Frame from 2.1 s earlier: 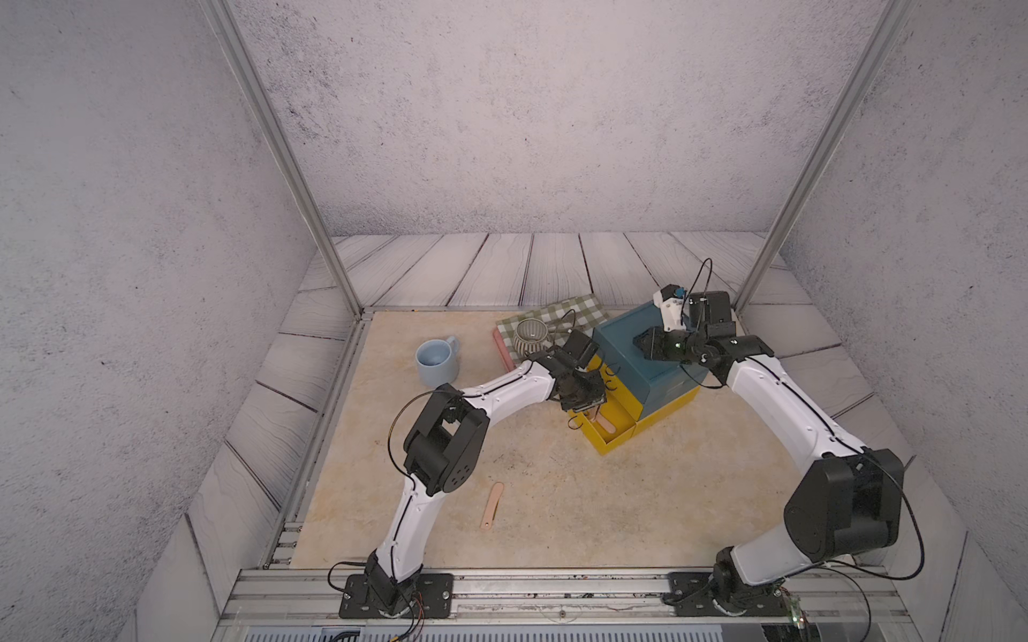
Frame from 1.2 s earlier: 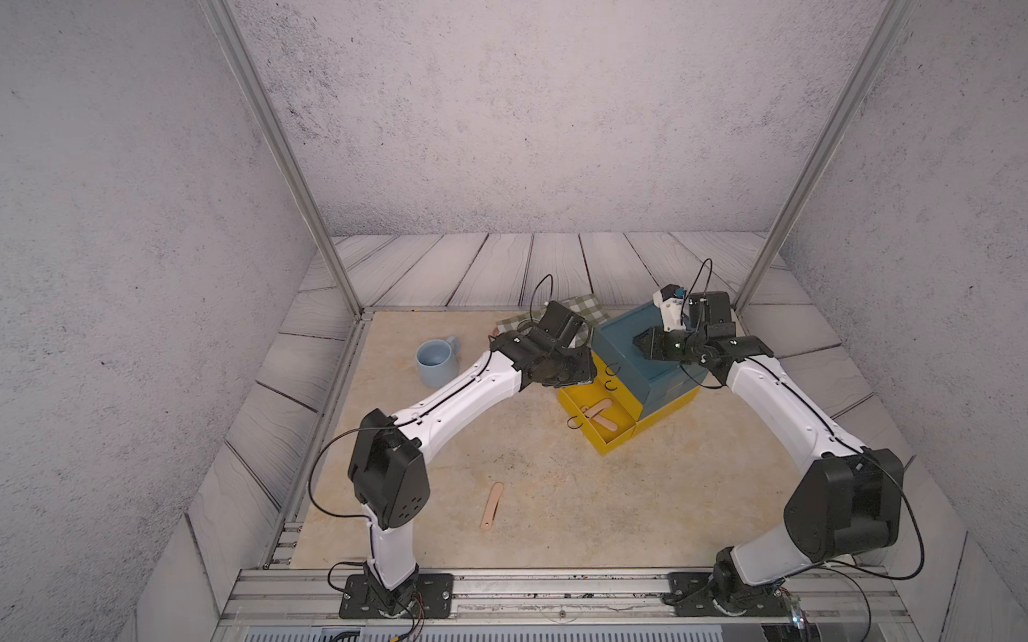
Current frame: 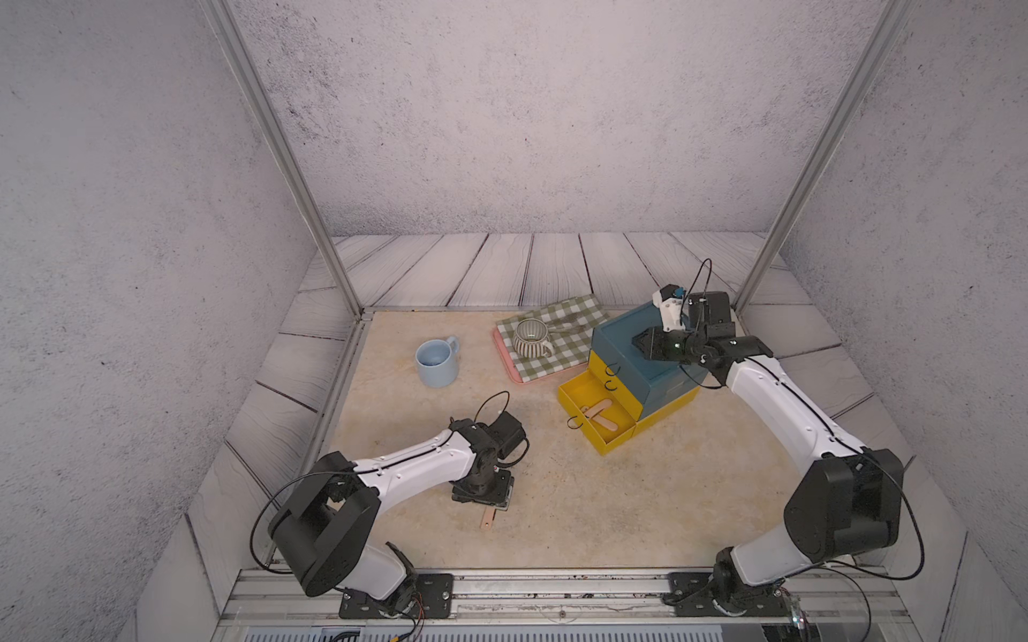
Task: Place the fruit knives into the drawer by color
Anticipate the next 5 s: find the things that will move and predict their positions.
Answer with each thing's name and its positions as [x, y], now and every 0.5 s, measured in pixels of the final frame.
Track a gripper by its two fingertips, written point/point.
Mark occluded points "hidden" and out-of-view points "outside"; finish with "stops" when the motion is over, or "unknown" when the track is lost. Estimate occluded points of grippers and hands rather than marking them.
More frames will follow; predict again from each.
pink fruit knife: [493, 504] [491, 504] [488, 501] [512, 472] [543, 433] [567, 414] [581, 406] [588, 405] [594, 404] stops
robot's left gripper: [472, 499]/[502, 505] [477, 507]/[499, 511] [483, 508]/[492, 510] [509, 474]/[518, 476] [540, 435]/[549, 436] [566, 413]/[575, 413] [581, 404]/[590, 403] [590, 401]/[599, 399] stops

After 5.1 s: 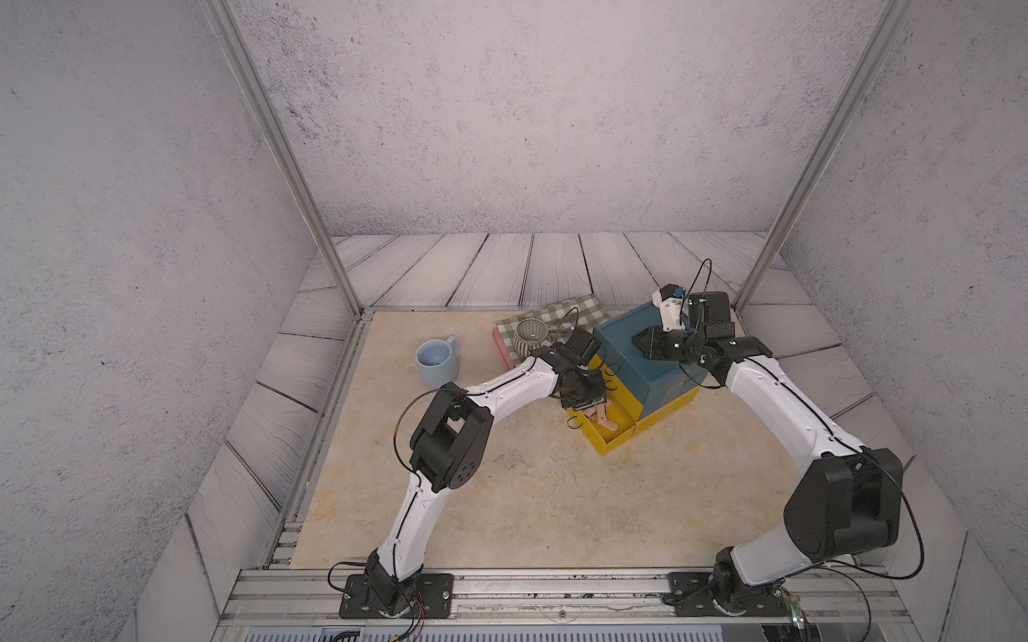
pink fruit knife: [598, 408] [604, 412] [604, 412] [604, 412] [604, 412] [604, 412] [608, 410] [622, 404] hidden hidden hidden
yellow drawer with loop handle: [601, 411] [601, 411] [601, 411] [601, 411] [601, 411] [601, 411] [607, 409] [622, 403] [631, 398] stops
robot's left gripper: [594, 403]/[606, 400] [596, 399]/[607, 396] [583, 382]/[586, 381] [559, 425]/[560, 425] [566, 433]/[567, 433] [576, 427]/[576, 427] [587, 422]/[588, 422] [603, 410]/[603, 410] [612, 409]/[613, 409] [614, 411]/[615, 411] [607, 384]/[609, 384]

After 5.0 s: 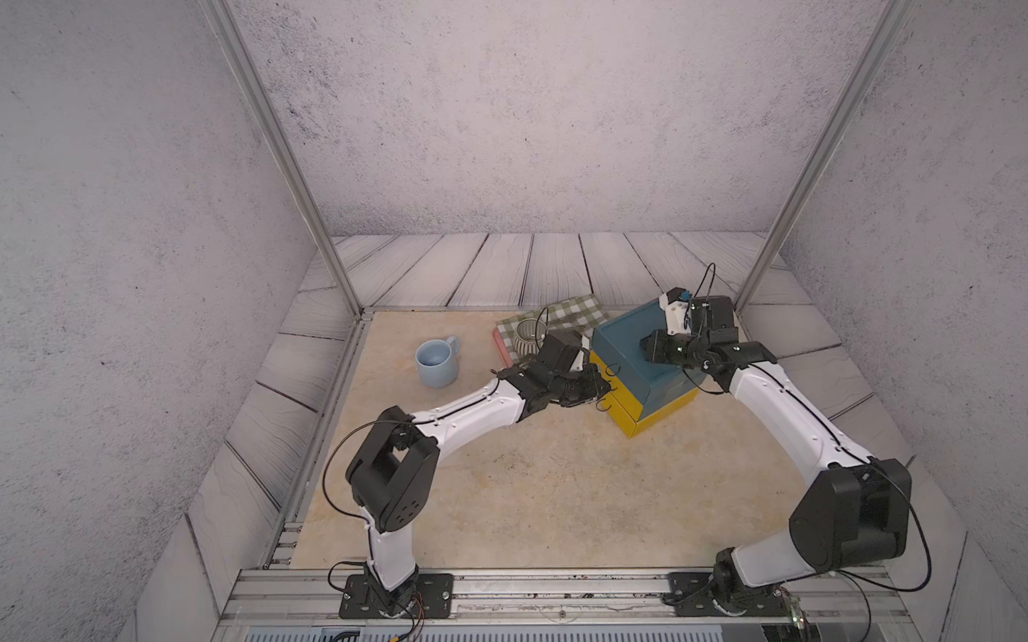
robot's left gripper: [609, 387]/[610, 387] [520, 370]/[548, 369] [421, 378]/[469, 376] [387, 392]/[433, 386] [363, 410]/[406, 396] [373, 407]/[415, 395] [382, 398]/[423, 391] stops
robot's right gripper: [641, 346]/[642, 346] [651, 351]/[662, 353] [662, 368]/[704, 376] [691, 385]/[738, 395] [691, 403]/[737, 414] [694, 413]/[740, 424] [693, 413]/[739, 423] [680, 407]/[724, 412] [676, 388]/[717, 392] stops

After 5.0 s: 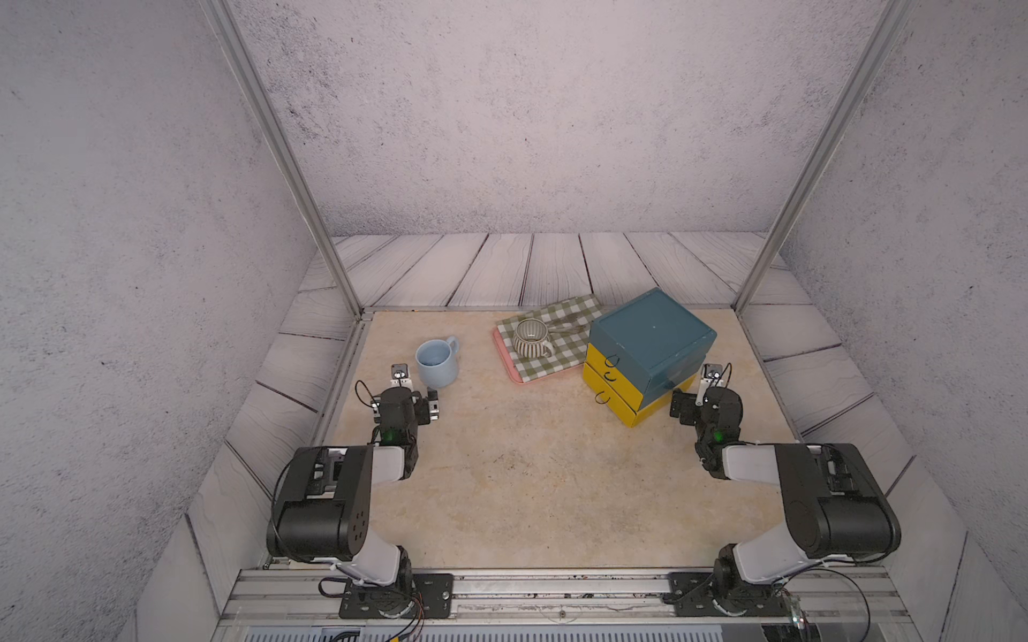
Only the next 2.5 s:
robot's left gripper: [386, 394]/[426, 390] [388, 395]/[428, 391] [383, 421]/[424, 415] [387, 388]/[427, 384] [390, 390]/[430, 387] [379, 417]/[420, 409]

